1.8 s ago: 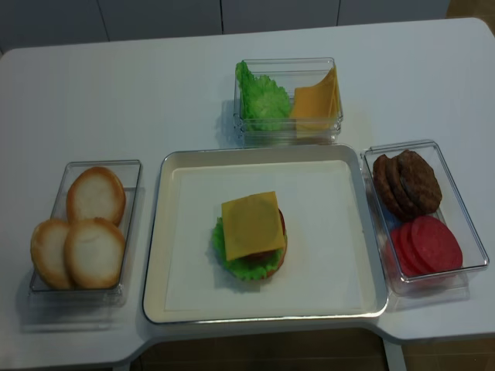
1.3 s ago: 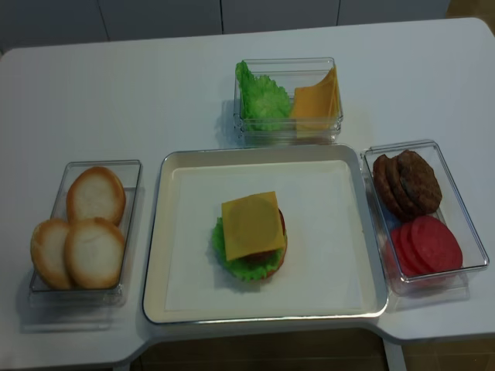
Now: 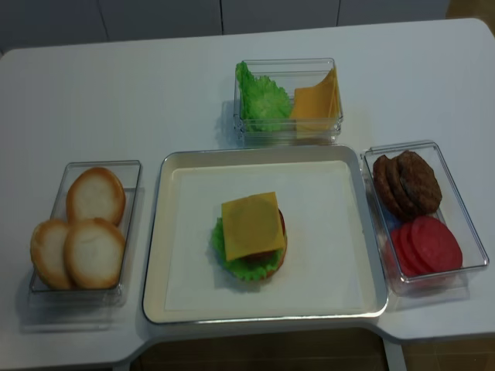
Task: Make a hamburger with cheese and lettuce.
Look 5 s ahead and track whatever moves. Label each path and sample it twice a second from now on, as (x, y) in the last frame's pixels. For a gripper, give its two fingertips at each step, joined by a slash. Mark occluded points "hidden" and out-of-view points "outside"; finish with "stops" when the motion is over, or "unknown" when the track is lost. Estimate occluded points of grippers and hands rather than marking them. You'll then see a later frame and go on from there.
sesame top bun: (57, 254) (57, 254) (57, 254) (57, 254) (59, 254) (59, 255) (57, 254) (46, 248) (21, 244) (33, 237) (94, 224)
black robot gripper: outside (40, 221)/(35, 254) (44, 211)/(41, 246) (53, 210)/(49, 243) (60, 211)/(54, 245) (62, 213)/(54, 248) (60, 214)/(50, 248) (49, 212)/(37, 241) (26, 220)/(11, 242) (45, 234)/(21, 226) (122, 255)/(95, 210)

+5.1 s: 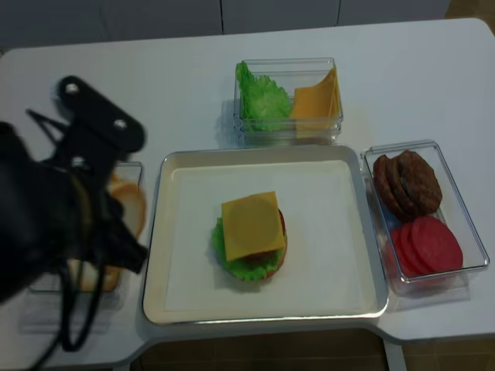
sesame top bun: (111, 222) (191, 216) (216, 207) (237, 201) (247, 202) (252, 204) (253, 206) (254, 207) stops
black robot gripper: (142, 260)/(118, 210) (223, 255)/(194, 202) (232, 241)/(215, 192) (241, 232)/(234, 186) (250, 231)/(245, 189) (254, 230)/(251, 191) (255, 230)/(254, 193) (256, 231)/(255, 195) (256, 231)/(255, 196) (255, 228)/(254, 198) (254, 225)/(253, 199)

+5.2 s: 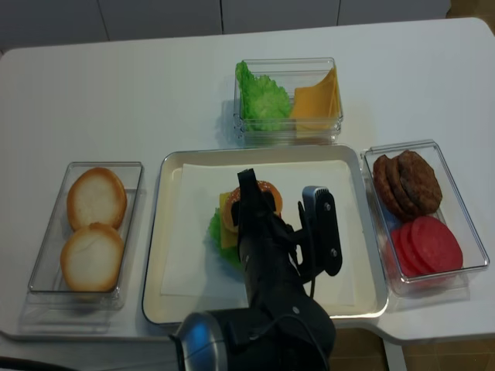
black robot gripper: (254, 225)/(253, 200) (257, 226)/(257, 202) (260, 227)/(259, 203) (256, 228)/(254, 204) (253, 228)/(250, 203) (251, 227)/(247, 202) (248, 226)/(244, 200) (249, 226)/(245, 199) (250, 226)/(245, 197) (247, 226)/(242, 195) (245, 227)/(240, 196)

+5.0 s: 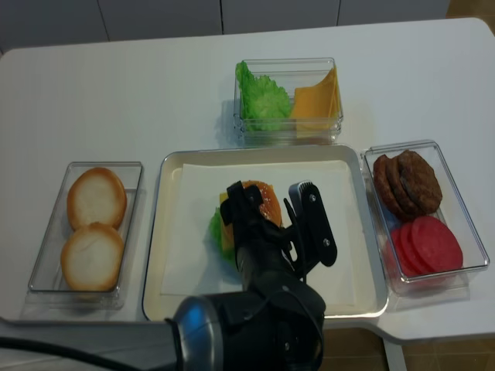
black robot gripper: (245, 227)/(240, 196) (245, 236)/(239, 204) (247, 230)/(240, 194) (250, 228)/(256, 194) (223, 208)/(245, 181) (129, 132)/(158, 116) (34, 111)/(81, 109) (1, 149)/(30, 141) (0, 272)/(6, 262) outside outside

